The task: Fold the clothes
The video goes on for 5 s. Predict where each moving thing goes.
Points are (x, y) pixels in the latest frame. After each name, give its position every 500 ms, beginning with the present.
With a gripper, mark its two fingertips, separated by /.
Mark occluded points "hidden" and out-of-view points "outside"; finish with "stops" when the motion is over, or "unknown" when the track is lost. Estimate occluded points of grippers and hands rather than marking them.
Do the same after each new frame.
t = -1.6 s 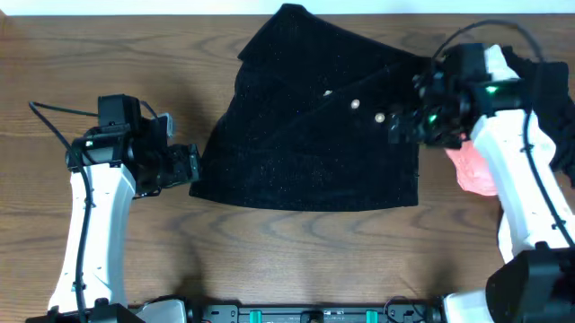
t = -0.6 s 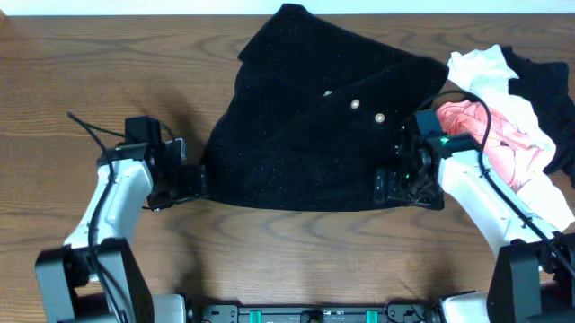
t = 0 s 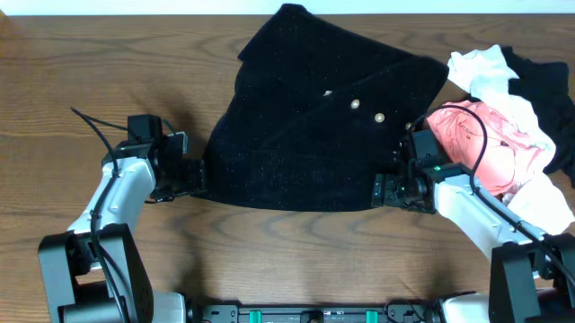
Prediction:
black garment with silver buttons: (319, 122) (319, 123) (320, 124) (320, 131) (321, 142) (314, 159) (317, 160) (320, 172) (319, 156) (321, 152) (323, 149)
robot's left gripper: (181, 187)/(207, 182) (197, 186)/(216, 182) (205, 198)/(206, 198) (200, 192)/(201, 192) (189, 208)/(190, 208) (181, 224)/(181, 223) (170, 211)/(171, 211) (169, 222)/(170, 221) (164, 166)/(165, 166) (198, 114)/(199, 114) (212, 81)/(213, 81)
robot's right gripper: (375, 195)/(411, 200) (378, 193)/(410, 197) (393, 196)/(395, 196) (403, 197)/(404, 197) (414, 223)/(414, 223) (413, 226)/(414, 226) (429, 211)/(429, 211) (436, 223)/(437, 223) (437, 178)/(437, 179) (433, 159)/(433, 159) (433, 137)/(433, 137)

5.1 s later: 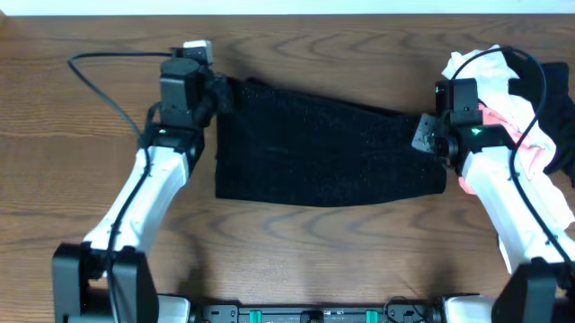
black garment with silver buttons: (323, 148) (325, 147) (326, 146) (327, 145) (327, 145) (327, 145) (326, 145) (326, 144) (332, 142) (346, 139) (359, 141)
robot's left gripper: (217, 75)/(218, 75) (233, 72)/(234, 72) (211, 77)/(251, 74) (202, 110)/(245, 107) (227, 138)/(268, 143) (244, 148)/(283, 157) (244, 149)/(283, 159) (243, 149)/(283, 159) (229, 145)/(270, 151) (188, 131)/(230, 128) (184, 130)/(228, 127)
robot's right gripper: (433, 134)/(434, 134) (428, 125)/(429, 125) (409, 116)/(450, 129) (421, 120)/(466, 135) (423, 138)/(462, 155) (419, 146)/(453, 162) (408, 139)/(435, 155) (419, 150)/(420, 151) (431, 142)/(432, 143) (430, 127)/(431, 128) (454, 121)/(456, 122)

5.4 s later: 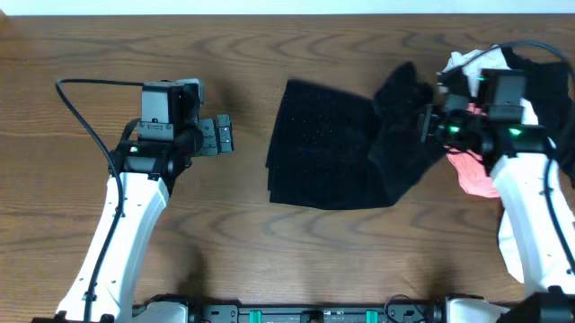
black garment with silver buttons: (349, 143) (331, 145) (319, 147) stops
robot's left gripper: (184, 131)/(228, 127) (184, 130)/(228, 126) (184, 130)/(228, 127) (184, 130)/(228, 127) (190, 127)/(234, 125) (238, 137)/(279, 147) (262, 133)/(302, 150) (239, 121)/(278, 131) (243, 128)/(275, 131) (249, 142)/(278, 140) (253, 150)/(281, 147)
robot's right gripper: (406, 118)/(407, 119) (346, 118)/(347, 118) (296, 122)/(316, 120) (267, 122)/(295, 116) (316, 95)/(350, 97) (358, 124)/(391, 137) (371, 137)/(403, 152) (382, 141)/(414, 155) (382, 146)/(414, 160) stops

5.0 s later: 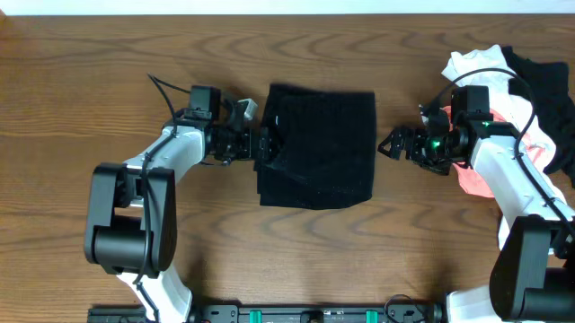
black garment with silver buttons: (317, 148) (319, 148) (305, 134) (217, 115) (138, 111) (117, 119) (124, 116) (129, 120) stops
robot's left gripper: (253, 150)/(281, 147) (270, 153)/(284, 152) (264, 130)/(267, 130) (165, 102)/(167, 100) (100, 151)/(100, 148) (77, 150)/(77, 147) (105, 147)/(106, 144) (106, 169)/(113, 155) (69, 164)/(84, 136) (82, 128)/(112, 110) (170, 107)/(200, 114)
robot's right gripper: (382, 148)/(415, 160) (381, 150)/(415, 161) (382, 153)/(415, 163) (382, 153)/(415, 163) (381, 149)/(414, 159) (380, 148)/(413, 157) (380, 147)/(413, 155) (380, 146)/(413, 153) (379, 145)/(412, 152) (375, 143)/(407, 150) (374, 138)/(406, 144)

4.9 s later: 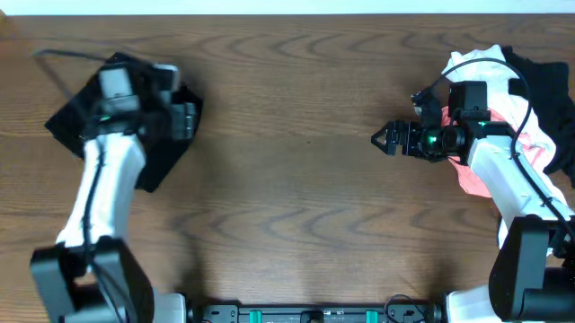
black garment with silver buttons: (128, 121) (128, 121) (128, 121) (128, 118) (128, 118) (128, 118) (128, 118) (130, 117) (157, 112) (167, 102) (171, 91)
robot's left gripper: (162, 112)/(193, 115) (178, 97)/(206, 110) (175, 96)/(196, 109) (177, 76)/(180, 78) (155, 81)/(158, 81) (116, 90)/(120, 90) (94, 137)/(97, 135) (102, 138)/(105, 135) (141, 140)/(141, 139) (153, 119)/(153, 118) (151, 113)/(152, 112)

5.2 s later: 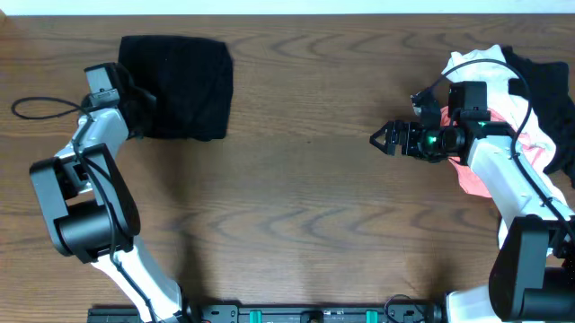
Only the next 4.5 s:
robot's left gripper: (149, 113)/(152, 105) (127, 108)/(148, 76) (101, 108)/(139, 82) (135, 142)/(184, 133) (131, 143)/(181, 135) stops
robot's right gripper: (373, 139)/(404, 145) (373, 136)/(402, 141) (386, 117)/(423, 121) (412, 109)/(463, 100) (420, 118)/(473, 108) (421, 118)/(474, 108) (431, 119)/(488, 109) (447, 103)/(517, 91) (413, 171)/(466, 161) (407, 184)/(456, 175)

